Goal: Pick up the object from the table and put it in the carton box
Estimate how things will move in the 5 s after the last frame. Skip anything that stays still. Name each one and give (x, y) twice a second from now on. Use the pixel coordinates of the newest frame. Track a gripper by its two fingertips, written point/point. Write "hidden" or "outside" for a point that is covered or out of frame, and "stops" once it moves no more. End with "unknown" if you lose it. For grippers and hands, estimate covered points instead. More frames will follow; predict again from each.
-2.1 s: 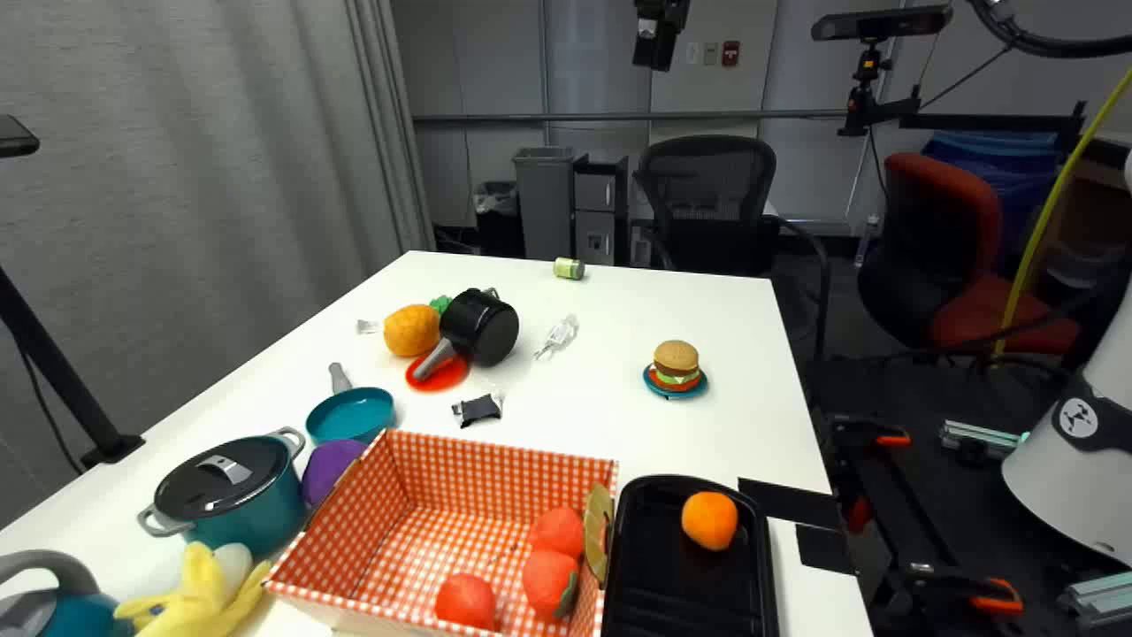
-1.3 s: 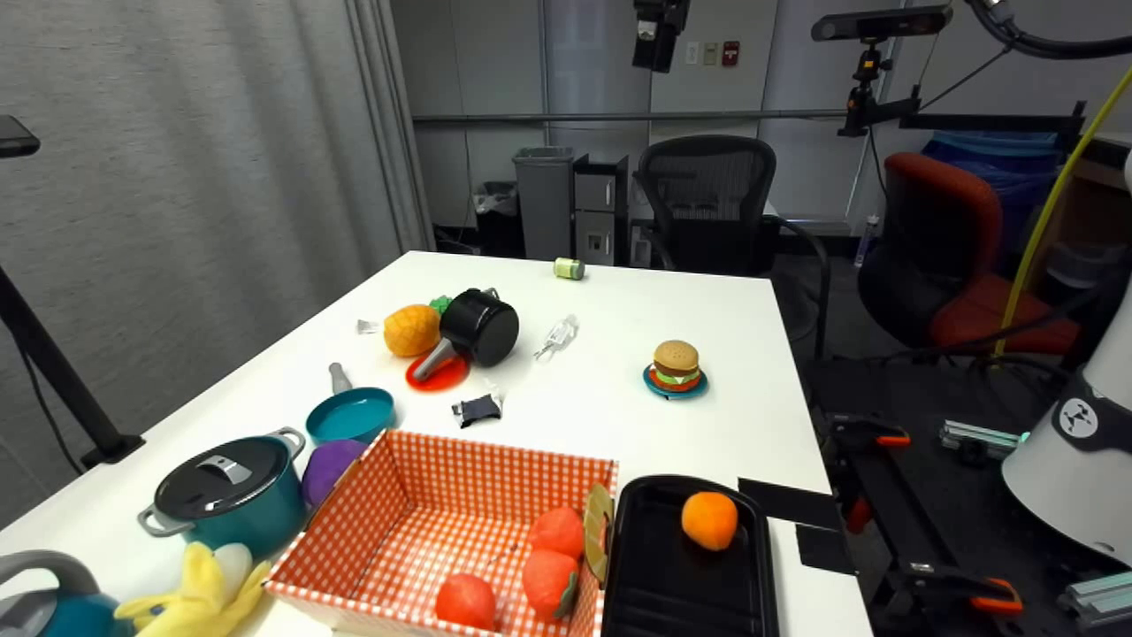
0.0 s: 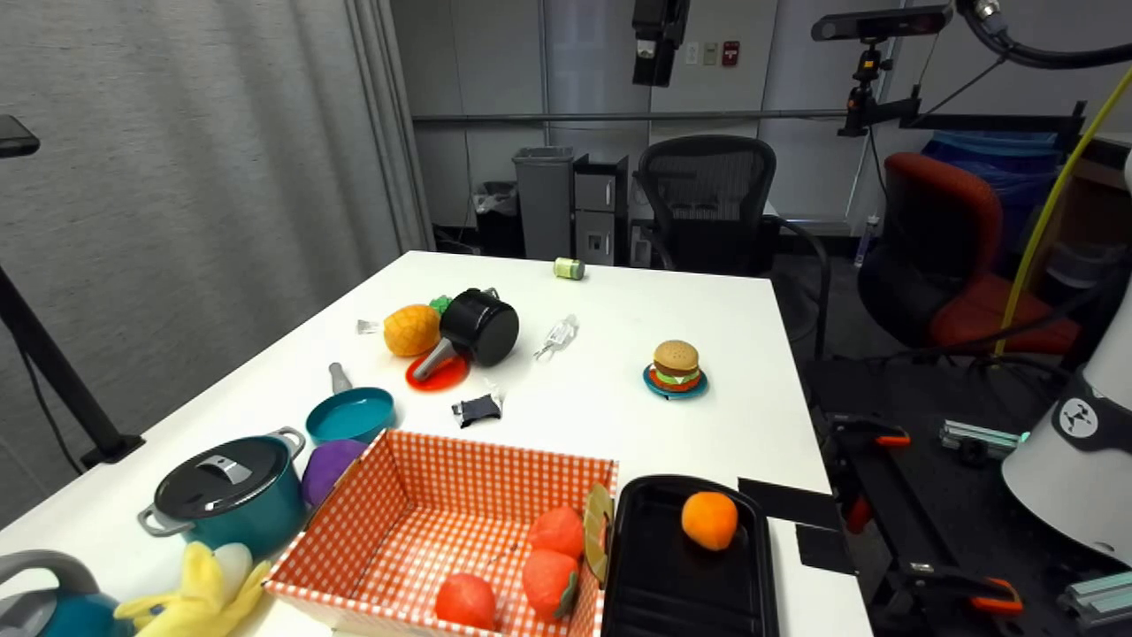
gripper: (659, 88)/(643, 87) (672, 139)/(660, 148) (664, 184)/(655, 204) (652, 235)/(645, 261) (639, 270)/(632, 299) (614, 294)/(608, 327) (590, 306)/(583, 339) (578, 305)/(569, 336) (569, 308)/(560, 339) (569, 320)/(564, 351) (580, 323)/(584, 349)

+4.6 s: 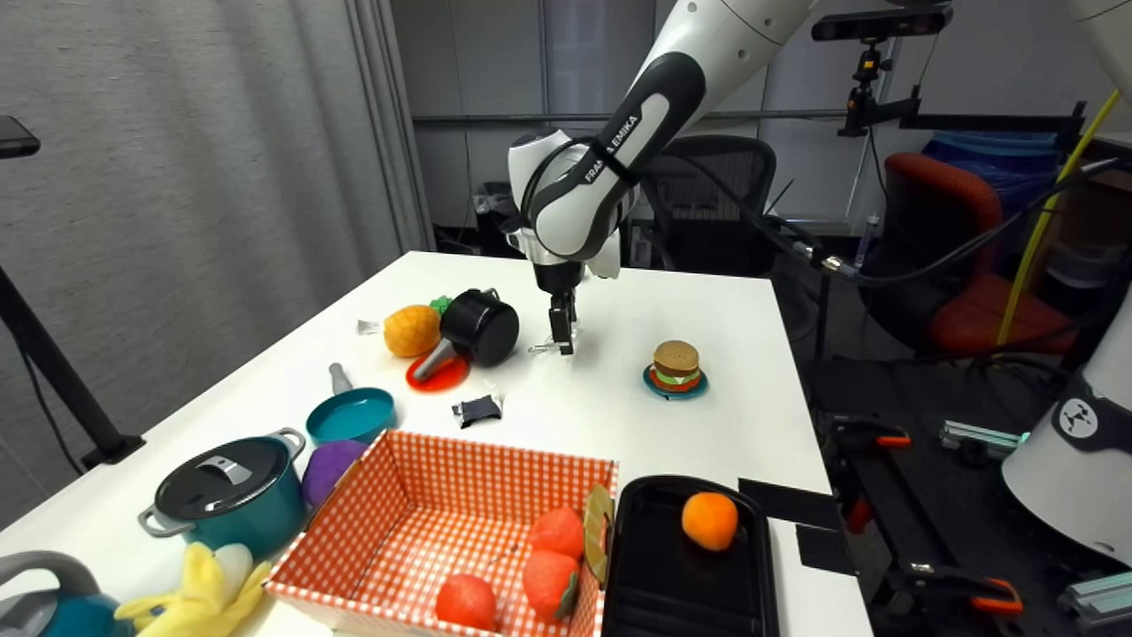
clear plastic wrapper: (559, 340) (561, 340) (560, 340) (559, 341) (559, 341) (560, 341) (558, 341) (557, 344) (555, 356) (541, 364) (520, 373)
gripper: (571, 322)/(567, 352) (581, 323)/(586, 349) (580, 323)/(588, 348) (575, 319)/(583, 343) (574, 325)/(583, 350) (576, 333)/(583, 352) (575, 335)/(579, 347) (571, 336)/(576, 347) (571, 349)/(578, 361) (554, 354)/(562, 369) (537, 355)/(547, 373)

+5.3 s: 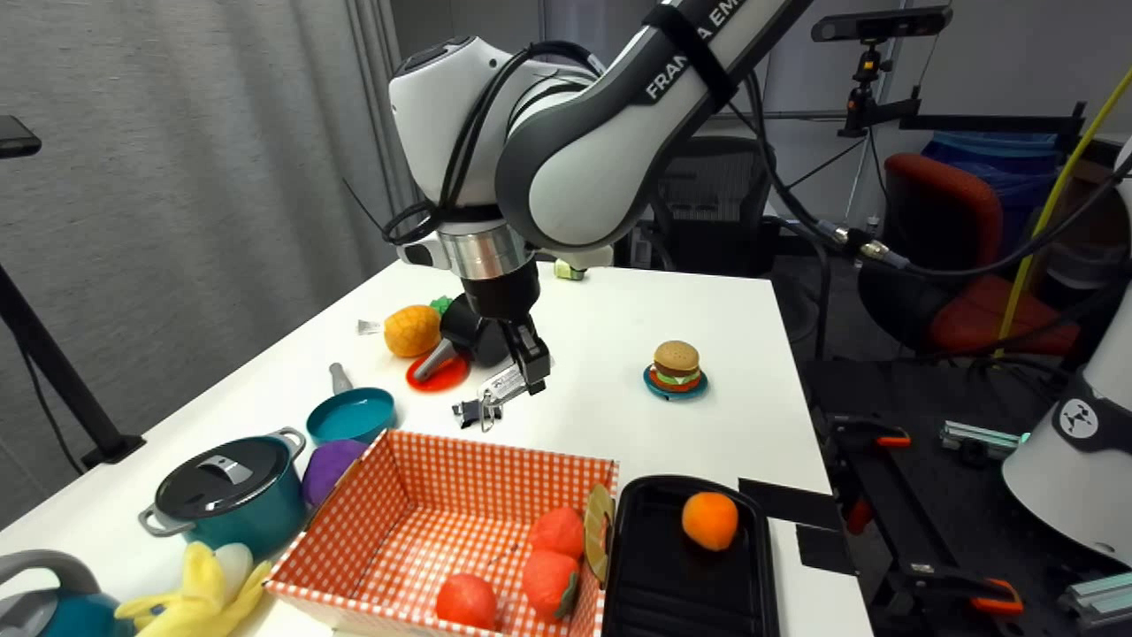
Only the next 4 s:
clear plastic wrapper: (508, 384) (484, 417) (510, 463) (528, 499) (527, 510) stops
gripper: (525, 368)/(537, 388) (501, 396)/(516, 421) (507, 419)/(524, 447) (540, 417)/(570, 465) (544, 404)/(582, 465) (524, 375)/(561, 440) (514, 332)/(551, 403) (531, 317)/(570, 389) (531, 319)/(571, 391)

